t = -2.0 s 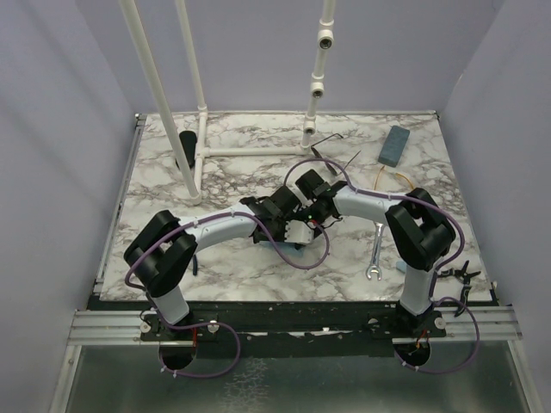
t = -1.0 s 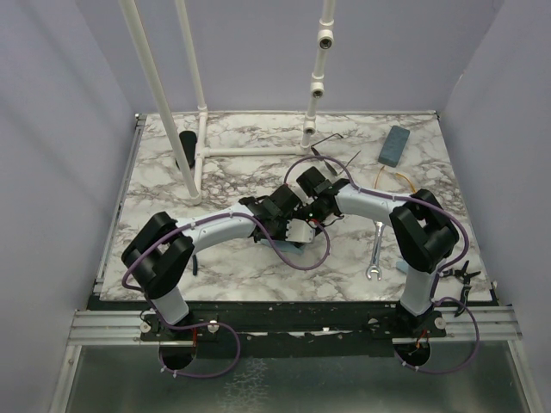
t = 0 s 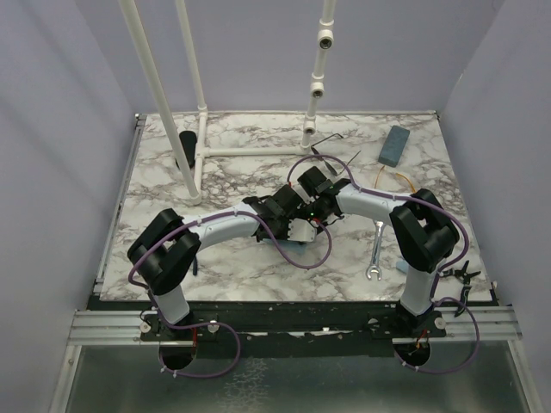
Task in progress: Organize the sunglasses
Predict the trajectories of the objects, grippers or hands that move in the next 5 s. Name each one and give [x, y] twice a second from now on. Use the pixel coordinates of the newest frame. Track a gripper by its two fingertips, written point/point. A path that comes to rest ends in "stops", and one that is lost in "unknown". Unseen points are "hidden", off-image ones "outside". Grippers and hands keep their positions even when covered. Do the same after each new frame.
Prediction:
robot's left gripper: [268, 228]/[268, 228] [268, 228]/[268, 228] [268, 228]/[268, 228] [267, 222]/[266, 228] [265, 220]/[265, 222] [265, 235]/[265, 238] [260, 240]/[261, 242] [256, 241]/[257, 244] [242, 211]/[255, 236] stops
robot's right gripper: [301, 243]/[301, 243] [301, 243]/[301, 243] [298, 244]/[302, 242] [297, 237]/[306, 232] [305, 230]/[306, 230] [305, 248]/[305, 248] [310, 243]/[310, 242] [298, 244]/[299, 243] [339, 176]/[366, 177] [383, 131]/[409, 140] [382, 153]/[398, 157]

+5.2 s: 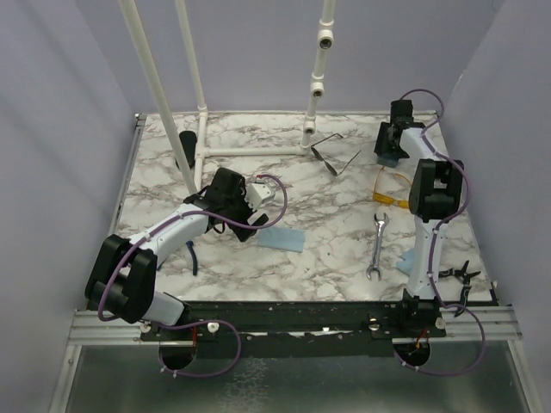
blue-grey glasses case with green lining: [394, 145] [395, 144] [388, 135] [343, 158] [289, 189] [265, 182] [237, 192] [226, 197] [219, 199] [236, 203] [244, 209]
robot's left gripper: [239, 209]/[255, 232] [239, 211]/[254, 233] [241, 213]/[256, 236] [253, 193]/[261, 223] [224, 191]/[240, 235] [220, 184]/[220, 192] [224, 179]/[221, 180] [222, 181]/[219, 181] [214, 185]/[213, 191] [223, 182]/[233, 209] [242, 213]/[247, 240]
robot's right gripper: [382, 154]/[399, 157] [384, 148]/[402, 151] [378, 151]/[397, 154] [304, 214]/[308, 195] [294, 210]/[297, 192] [266, 201]/[272, 198] [239, 214]/[244, 209] [231, 217]/[236, 211] [251, 214]/[259, 191] [273, 231]/[280, 193] [257, 240]/[256, 200]

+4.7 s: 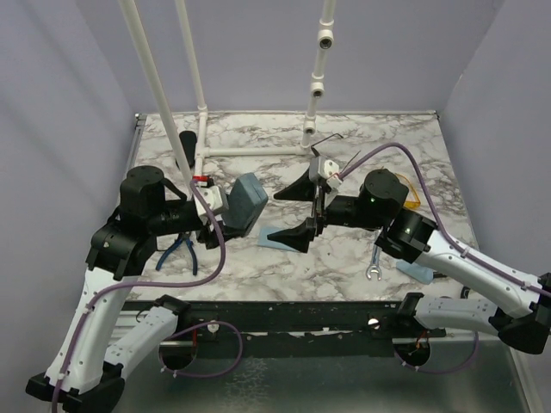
blue-grey glasses case with green lining: [244, 205] [245, 212] [246, 218] [249, 217] [251, 212] [251, 213] [251, 211] [246, 203] stops
robot's left gripper: [238, 202]/[245, 228] [243, 214]/[248, 241] [244, 218]/[248, 245] [239, 206]/[248, 245] [243, 203]/[252, 229] [246, 207]/[252, 232] [244, 206]/[252, 230] [237, 198]/[248, 221] stops
robot's right gripper: [268, 236]/[273, 198] [253, 243]/[249, 204] [247, 237]/[241, 209] [249, 232]/[245, 206] [247, 222]/[248, 200] [247, 223]/[248, 200] [248, 227]/[250, 194] [247, 216]/[255, 189] stops

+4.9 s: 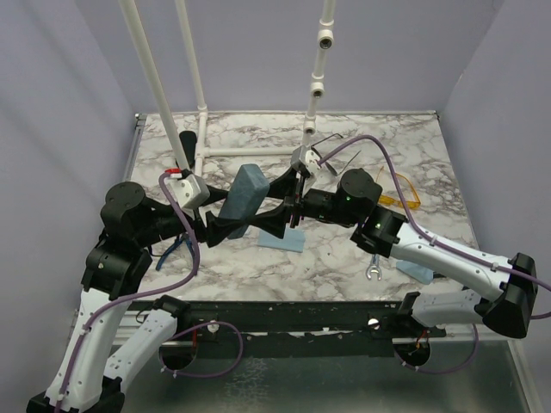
blue-grey glasses case with green lining: [244, 200] [244, 197] [245, 198] [246, 200] [246, 205] [249, 212] [251, 219] [266, 205] [277, 197] [280, 200] [282, 195]
robot's left gripper: [233, 196]/[245, 219] [233, 193]/[245, 216] [231, 189]/[244, 212] [234, 196]/[245, 220] [236, 205]/[247, 227] [239, 213]/[248, 234] [239, 213]/[249, 233] [222, 193]/[243, 224] [219, 210]/[238, 237] [221, 216]/[237, 243] [222, 219]/[237, 246]
robot's right gripper: [248, 215]/[256, 190] [251, 211]/[262, 188] [259, 201]/[271, 184] [267, 199]/[285, 179] [285, 193]/[298, 168] [267, 188]/[271, 177] [274, 194]/[274, 194] [295, 202]/[295, 202] [302, 205]/[302, 205] [303, 208]/[304, 208] [302, 207]/[307, 209]

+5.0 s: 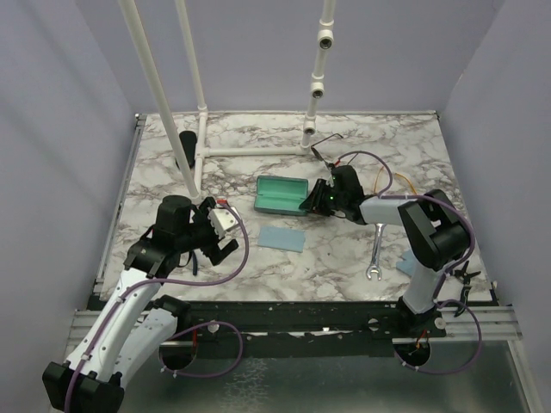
robot's left gripper: [222, 219]/[237, 246] [223, 221]/[236, 246] [227, 224]/[235, 244] [240, 231]/[244, 250] [253, 248]/[252, 261] [251, 213]/[252, 233] [256, 222]/[257, 240] [261, 238]/[258, 249] [257, 239]/[254, 248] [257, 241]/[253, 252] [268, 242]/[264, 254]
robot's right gripper: [302, 207]/[307, 209] [305, 201]/[313, 202] [308, 190]/[321, 187] [308, 188]/[321, 183] [310, 208]/[323, 200] [311, 219]/[321, 210] [306, 256]/[310, 239] [303, 260]/[304, 244] [301, 254]/[301, 244] [300, 249]/[300, 248] [301, 251]/[301, 251]

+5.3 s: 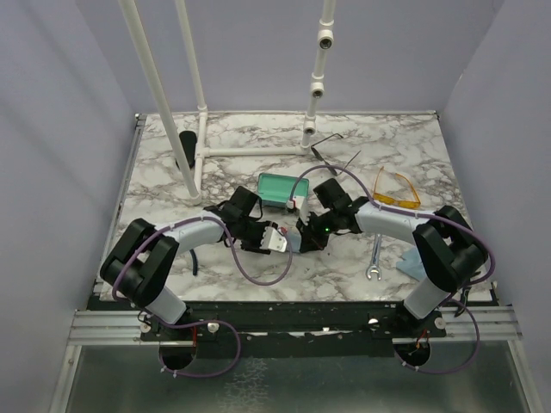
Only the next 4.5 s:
folded light blue cloth: [283, 240] [283, 240] [284, 235] [284, 224] [286, 200] [288, 180] [287, 183] [284, 199] [283, 206] [283, 207]
robot's left gripper: [270, 238]/[267, 249] [270, 241]/[270, 243] [269, 242]/[269, 242] [268, 226]/[268, 226] [268, 198]/[268, 198] [269, 187]/[269, 187] [266, 191]/[266, 191] [265, 207]/[265, 207] [264, 216]/[264, 216] [264, 217]/[264, 217]
robot's right gripper: [301, 251]/[301, 251] [300, 250]/[300, 250] [299, 246]/[299, 246] [294, 233]/[294, 232] [294, 199]/[294, 198] [298, 182]/[298, 182] [297, 189]/[297, 189] [298, 209]/[298, 209] [297, 217]/[297, 217] [297, 217]/[297, 217]

